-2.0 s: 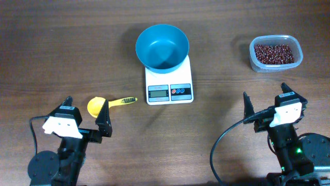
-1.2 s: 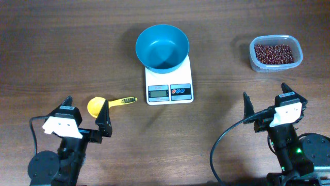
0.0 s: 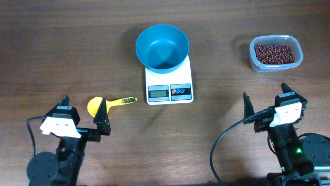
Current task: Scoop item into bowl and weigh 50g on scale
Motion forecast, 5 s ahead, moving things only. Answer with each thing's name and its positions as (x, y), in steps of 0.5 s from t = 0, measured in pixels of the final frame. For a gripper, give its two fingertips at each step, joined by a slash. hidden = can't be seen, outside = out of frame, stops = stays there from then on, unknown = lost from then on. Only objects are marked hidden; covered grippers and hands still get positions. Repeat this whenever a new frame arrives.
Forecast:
yellow measuring scoop: (107, 105) (107, 105) (107, 105) (107, 105) (107, 105) (107, 105) (109, 105) (126, 126) (126, 129) (123, 122) (122, 121)
robot's left gripper: (69, 97)/(104, 99) (51, 76)/(91, 75) (98, 97)/(125, 92) (75, 127)/(96, 103) (78, 124)/(98, 100) (87, 122)/(100, 107) (95, 116)/(95, 116) (110, 127)/(110, 127) (111, 136)/(111, 136) (105, 132)/(105, 132) (104, 130)/(104, 130)
robot's right gripper: (246, 94)/(281, 85) (245, 94)/(281, 85) (245, 93)/(281, 85) (245, 93)/(281, 85) (245, 93)/(281, 85) (245, 94)/(281, 85) (245, 94)/(281, 85) (245, 94)/(281, 85) (245, 94)/(281, 85) (218, 122)/(217, 122) (216, 97)/(218, 104)

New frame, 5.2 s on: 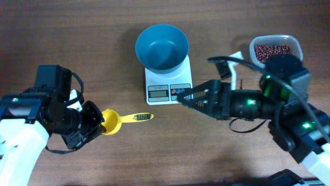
yellow measuring scoop: (122, 120) (128, 121) (133, 122) (138, 123) (138, 124) (137, 126) stops
robot's left gripper: (104, 130)/(104, 130) (106, 130)/(106, 130) (116, 128)/(116, 128) (121, 129)/(121, 129) (119, 132)/(119, 132) stops
robot's right gripper: (184, 96)/(191, 102) (134, 120)/(148, 120) (138, 119)/(145, 120) (141, 122)/(145, 123) (141, 125)/(144, 125) (140, 126)/(140, 126) (139, 129)/(140, 129) (140, 127)/(142, 127) (139, 127)/(142, 127) (141, 129)/(142, 129) (141, 129)/(142, 130)

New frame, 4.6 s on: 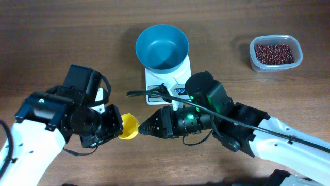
yellow measuring scoop: (138, 127) (138, 128) (188, 125) (238, 121) (289, 118) (300, 111) (306, 106) (308, 104) (309, 103) (309, 103) (308, 97)
robot's left gripper: (120, 132)/(120, 132) (120, 134)/(120, 134) (120, 134)/(120, 134) (98, 109)/(123, 94) (110, 111)/(132, 100) (170, 102)/(170, 102) (175, 92)/(175, 92) (172, 88)/(172, 88) (175, 89)/(175, 89) (181, 87)/(181, 87) (141, 72)/(141, 72)
robot's right gripper: (140, 130)/(143, 130) (141, 129)/(143, 129) (142, 127)/(142, 127) (182, 118)/(182, 118) (295, 130)/(296, 130) (310, 120)/(310, 120) (312, 118)/(312, 118) (314, 115)/(314, 115) (314, 115)/(315, 115) (314, 114)/(314, 114) (312, 111)/(313, 111)

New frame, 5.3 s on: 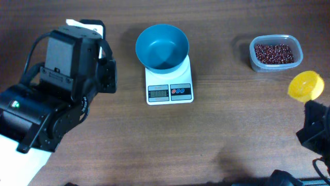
yellow measuring scoop: (308, 94) (282, 69) (259, 45) (264, 34) (292, 35) (281, 30) (289, 46) (291, 49) (292, 48) (291, 51) (287, 51)
robot's left gripper: (94, 60)/(105, 60) (111, 79)/(136, 116) (116, 71)/(138, 102) (111, 75)/(131, 111) stops
robot's right gripper: (307, 105)/(307, 105) (299, 64)/(300, 65) (262, 41)/(262, 41) (261, 39)/(261, 39) (297, 45)/(297, 45) (285, 31)/(285, 31) (291, 45)/(291, 45) (289, 47)/(289, 47) (288, 45)/(288, 45) (286, 49)/(286, 49) (284, 48)/(284, 48)

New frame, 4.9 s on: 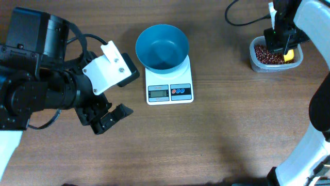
yellow measuring scoop: (288, 51) (280, 52) (279, 53) (277, 54) (277, 54) (279, 54) (283, 55) (277, 56) (271, 57) (279, 56) (287, 55)
robot's right gripper: (284, 48)/(284, 48) (275, 52)/(275, 52) (273, 54)/(273, 54) (272, 53)/(273, 53) (279, 54)/(279, 54) (275, 57)/(275, 57) (287, 58)/(287, 58) (282, 59)/(282, 59) (277, 59)/(277, 59) (289, 63)/(289, 63) (294, 55)/(294, 55)

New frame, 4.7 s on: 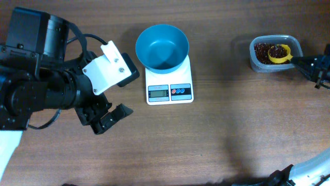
yellow measuring scoop: (284, 56) (289, 54) (293, 53) (288, 53) (283, 55) (283, 52) (261, 44) (222, 32) (188, 29) (178, 37) (178, 38)
robot's right gripper: (292, 60)/(292, 60) (294, 54)/(294, 54) (301, 61)/(301, 61) (296, 59)/(296, 59) (293, 62)/(293, 62) (292, 57)/(292, 57) (269, 53)/(269, 54) (236, 26)/(236, 26) (195, 33)/(195, 33) (187, 41)/(187, 41) (186, 38)/(186, 38)

